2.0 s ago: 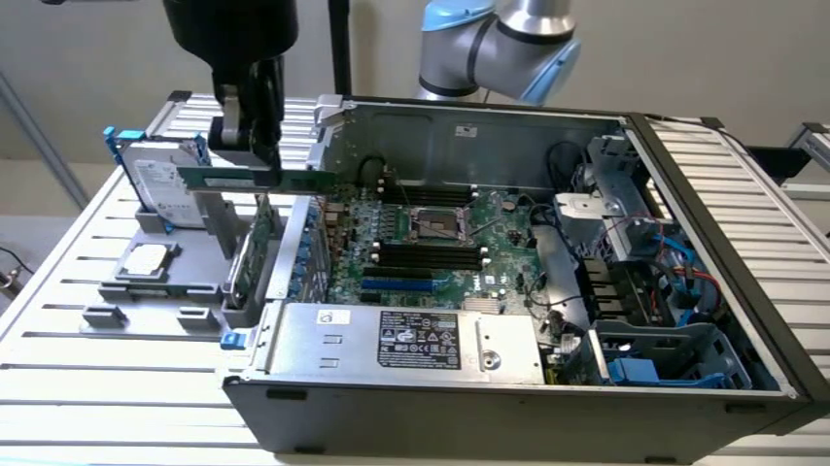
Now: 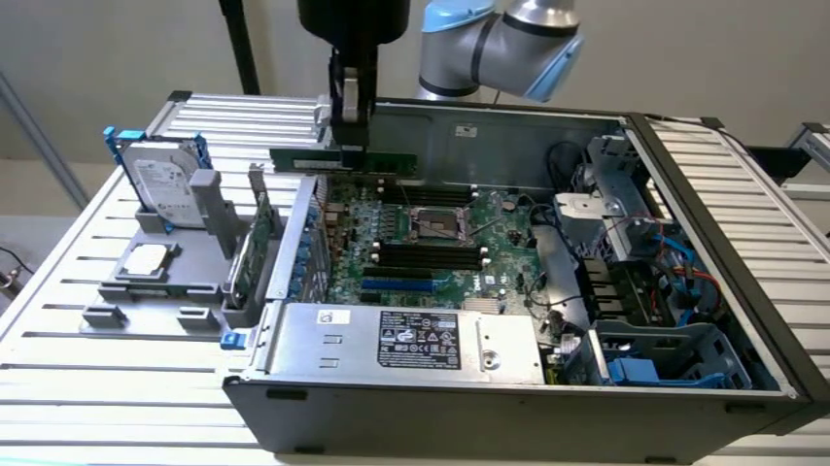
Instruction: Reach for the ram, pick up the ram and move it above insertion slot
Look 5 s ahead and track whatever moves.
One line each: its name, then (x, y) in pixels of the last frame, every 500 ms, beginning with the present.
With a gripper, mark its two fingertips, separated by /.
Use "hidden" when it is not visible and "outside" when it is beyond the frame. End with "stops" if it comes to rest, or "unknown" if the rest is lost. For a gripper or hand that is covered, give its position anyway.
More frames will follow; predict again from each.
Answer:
green RAM stick: (344, 162) (361, 156) (378, 151) (395, 145) (410, 139) (424, 136) (437, 132) (441, 132) stops
gripper: (360, 145)/(360, 148) (374, 138)/(374, 141) (388, 131)/(389, 134) (401, 125)/(402, 127) (414, 118)/(415, 121) (427, 112)/(427, 114) (436, 108)/(436, 110) stops

